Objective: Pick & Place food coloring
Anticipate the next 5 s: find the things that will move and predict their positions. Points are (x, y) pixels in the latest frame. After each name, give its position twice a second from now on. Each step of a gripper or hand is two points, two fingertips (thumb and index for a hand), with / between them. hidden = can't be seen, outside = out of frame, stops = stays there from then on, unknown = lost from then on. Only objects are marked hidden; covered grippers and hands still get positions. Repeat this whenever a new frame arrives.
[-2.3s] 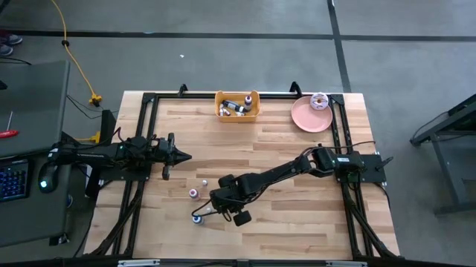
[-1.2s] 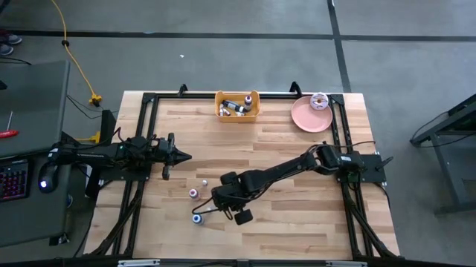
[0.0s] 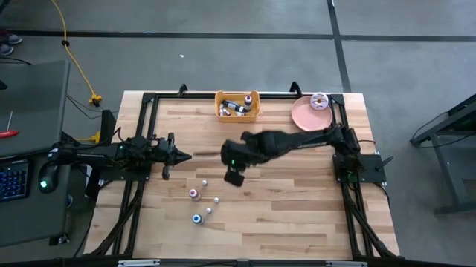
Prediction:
right gripper: (236, 159)/(234, 164) (241, 125)/(238, 128) (246, 98)/(243, 101) (248, 102)/(245, 105) (250, 106)/(248, 110) (251, 108)/(249, 112) (252, 109)/(250, 114) (252, 109)/(250, 115) (253, 109)/(249, 115) (253, 107)/(249, 115) (254, 105)/(249, 113)

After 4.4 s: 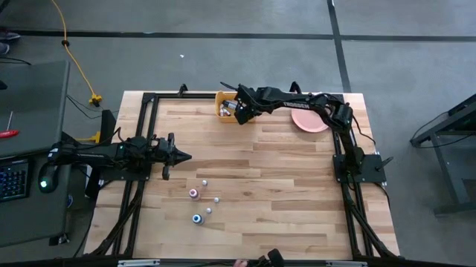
right gripper: (253, 108)/(248, 116) (253, 105)/(249, 114) (246, 128)/(243, 138) (254, 161)/(254, 172) (250, 177)/(251, 186) (233, 183)/(235, 193) (219, 189)/(222, 199) (213, 194)/(216, 204) (214, 195)/(217, 205) stops

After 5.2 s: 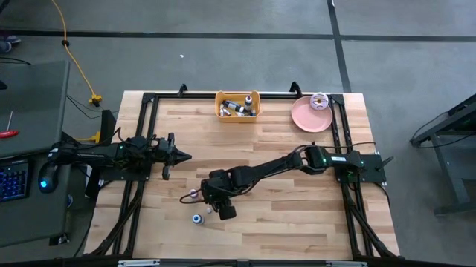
right gripper: (216, 198)/(217, 202) (215, 197)/(217, 201) (215, 195)/(216, 200) (219, 165)/(219, 170) (224, 136)/(222, 139) (231, 115)/(228, 118) (237, 100)/(234, 104) (234, 102)/(231, 107) (232, 105)/(228, 111) (229, 106)/(225, 113) (221, 110)/(217, 118)
human hand: outside outside outside outside outside outside (227, 261)/(234, 266) (222, 261)/(230, 266) (218, 261)/(226, 266) (214, 260)/(222, 266) outside

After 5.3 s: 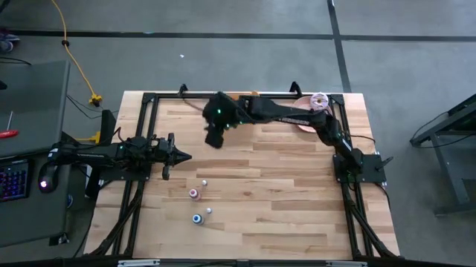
right gripper: (210, 120)/(206, 129) (210, 177)/(211, 186) (208, 194)/(211, 204) (206, 211)/(210, 221) (201, 209)/(203, 223) (196, 209)/(199, 226) (193, 211)/(196, 227) (194, 211)/(197, 227) (195, 211)/(198, 226) stops

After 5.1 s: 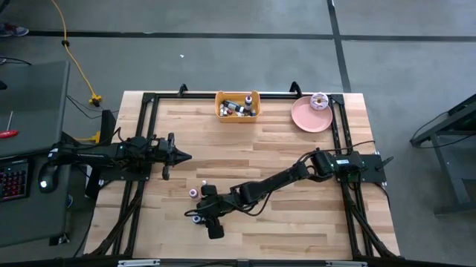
large blue food coloring bottle: (198, 220) (198, 220) (198, 220) (198, 220) (196, 214) (197, 200) (205, 164) (213, 127) hidden hidden hidden
right gripper: (197, 215)/(199, 224) (197, 215)/(199, 224) (197, 215)/(199, 224) (197, 215)/(199, 224) (194, 210)/(197, 219) (196, 195)/(197, 204) (206, 161)/(204, 169) (219, 120)/(215, 127) (232, 102)/(226, 108) (241, 94)/(235, 100) (243, 95)/(237, 101)

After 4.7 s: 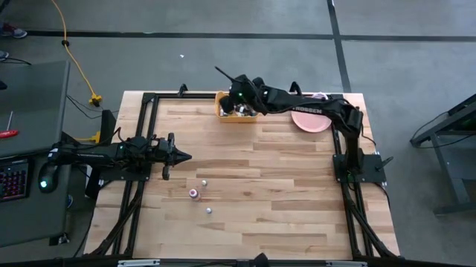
right gripper: (242, 95)/(236, 101) (245, 96)/(239, 102) (247, 97)/(241, 103) (248, 97)/(241, 103) (249, 97)/(240, 104) (250, 96)/(238, 105) (237, 99)/(228, 110) (221, 121)/(219, 136) (217, 160)/(220, 175) (216, 186)/(222, 200) (212, 192)/(218, 206)

